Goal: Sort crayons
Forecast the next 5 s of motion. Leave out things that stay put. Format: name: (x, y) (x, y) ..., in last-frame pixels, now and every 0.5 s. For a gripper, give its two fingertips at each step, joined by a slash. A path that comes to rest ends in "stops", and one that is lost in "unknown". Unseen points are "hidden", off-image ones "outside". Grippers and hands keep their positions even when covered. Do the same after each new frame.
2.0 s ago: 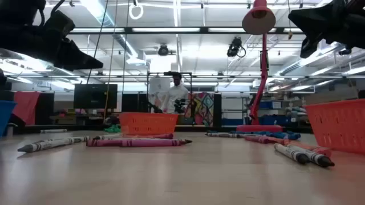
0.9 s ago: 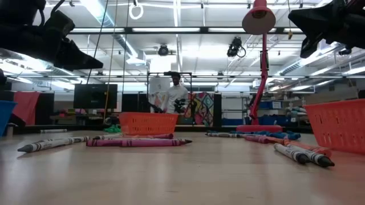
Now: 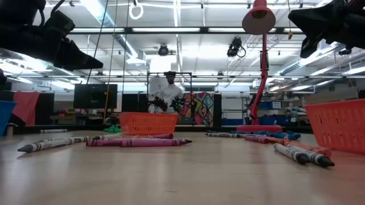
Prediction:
robot's left gripper: (103, 66)/(102, 65) (103, 66)/(102, 65) (105, 60)/(105, 58) (102, 10)/(101, 6) (99, 8)/(98, 3) (117, 11)/(118, 8) (135, 29)/(136, 26) (123, 61)/(125, 59) (112, 94)/(120, 93) (112, 115)/(123, 116) (104, 128)/(117, 129)
robot's right gripper: (290, 14)/(288, 17) (290, 14)/(288, 17) (287, 18)/(286, 19) (295, 30)/(296, 32) (302, 34)/(302, 36) (281, 33)/(281, 34) (250, 35)/(250, 35) (245, 46)/(245, 47) (243, 44)/(243, 45) (242, 41)/(243, 42) (245, 50)/(245, 50)

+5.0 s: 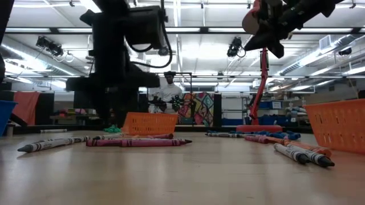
gray-wrapped black crayon: (109, 137) (109, 137) (105, 137) (106, 137) (126, 119) (150, 95) hidden hidden hidden hidden hidden
robot's left gripper: (107, 128)/(119, 128) (107, 130)/(119, 130) (102, 141)/(111, 143) (106, 142)/(107, 142) (130, 123)/(131, 123) (158, 92)/(159, 92) (149, 103)/(150, 103) (148, 110)/(152, 110) (164, 92)/(166, 89) (177, 85)/(181, 81) (218, 109)/(221, 106)
robot's right gripper: (245, 49)/(245, 49) (246, 52)/(246, 52) (244, 50)/(244, 50) (244, 49)/(244, 49) (243, 49)/(243, 49) (242, 47)/(242, 47) (241, 47)/(241, 47) (241, 46)/(241, 47) (241, 47)/(241, 47) (241, 47)/(241, 47) (252, 50)/(252, 50)

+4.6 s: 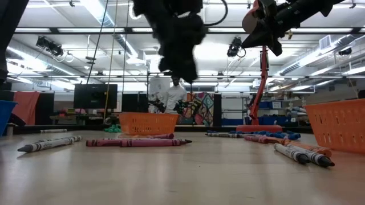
gray-wrapped black crayon: (222, 135) (222, 135) (222, 135) (222, 135) (220, 135) (215, 130) (210, 125) (199, 117) (182, 106) (166, 96) hidden
robot's left gripper: (195, 84)/(199, 79) (222, 109)/(225, 106) (226, 115)/(226, 115) (225, 128)/(223, 129) (222, 138)/(220, 138) (219, 140)/(219, 140) (214, 129)/(214, 129) (199, 109)/(199, 109) (169, 96)/(169, 96) (166, 92)/(166, 92) (155, 109)/(155, 109)
robot's right gripper: (241, 45)/(241, 46) (257, 51)/(257, 51) (263, 49)/(263, 49) (263, 49)/(263, 49) (263, 49)/(263, 49) (263, 50)/(263, 50) (263, 51)/(263, 51) (263, 51)/(263, 51) (263, 51)/(263, 51) (263, 51)/(263, 52) (261, 49)/(261, 50)

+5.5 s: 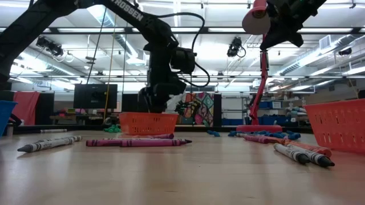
gray-wrapped black crayon: (250, 136) (250, 136) (250, 136) (249, 136) (247, 136) (244, 136) (220, 125) (184, 105) hidden hidden hidden
robot's left gripper: (155, 120)/(157, 121) (179, 103)/(181, 104) (230, 111)/(233, 109) (251, 125)/(252, 125) (243, 139)/(243, 140) (238, 144)/(238, 144) (211, 125)/(211, 125) (182, 100)/(183, 100) (153, 103)/(154, 103) (146, 114)/(149, 115) (179, 87)/(183, 85)
robot's right gripper: (260, 48)/(260, 49) (257, 47)/(257, 47) (255, 45)/(255, 45) (262, 42)/(262, 43) (266, 43)/(266, 43) (266, 43)/(266, 43) (265, 45)/(265, 45) (261, 43)/(261, 44) stops

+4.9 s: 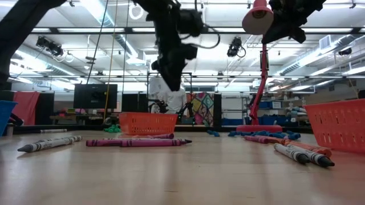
gray-wrapped black crayon: (291, 153) (291, 153) (291, 153) (291, 153) (291, 153) (291, 153) (291, 153) (274, 153) (251, 150) (210, 140) (177, 100)
orange crayon: (308, 147) (308, 147) (308, 147) (308, 147) (308, 147) (308, 147) (308, 147) (321, 149) (340, 150) stops
robot's left gripper: (174, 90)/(178, 90) (192, 82)/(195, 77) (229, 79)/(243, 69) (238, 114)/(259, 106) (277, 108)/(299, 99) (270, 134)/(290, 131) (273, 138)/(294, 135) (259, 156)/(278, 155) (246, 164)/(247, 164) (212, 139)/(212, 139) (180, 101)/(180, 101)
robot's right gripper: (261, 43)/(262, 43) (260, 41)/(261, 42) (276, 51)/(276, 52) (278, 45)/(278, 45) (284, 42)/(284, 42) (289, 41)/(289, 42) (288, 42)/(288, 42) (288, 42)/(288, 42) stops

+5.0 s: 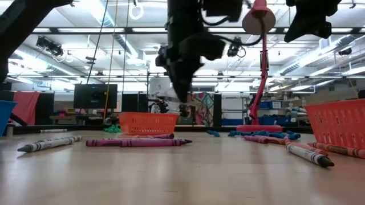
gray-wrapped black crayon: (177, 100) (123, 134) (92, 134) (74, 134) (70, 134) (70, 134) (90, 118) (123, 96) (147, 85) (152, 72) (152, 74)
robot's left gripper: (180, 101)/(180, 101) (164, 87)/(164, 87) (122, 72)/(122, 72) (72, 108)/(75, 108) (61, 131)/(70, 132) (64, 138)/(65, 138) (89, 118)/(89, 118) (123, 98)/(124, 98) (147, 85)/(147, 85) (152, 76)/(152, 76) (152, 78)/(151, 79)
robot's right gripper: (285, 41)/(285, 41) (284, 42)/(284, 42) (285, 43)/(285, 43) (282, 41)/(282, 41) (283, 41)/(283, 41) (283, 41)/(283, 41) (283, 41)/(283, 41) (281, 39)/(281, 40) stops

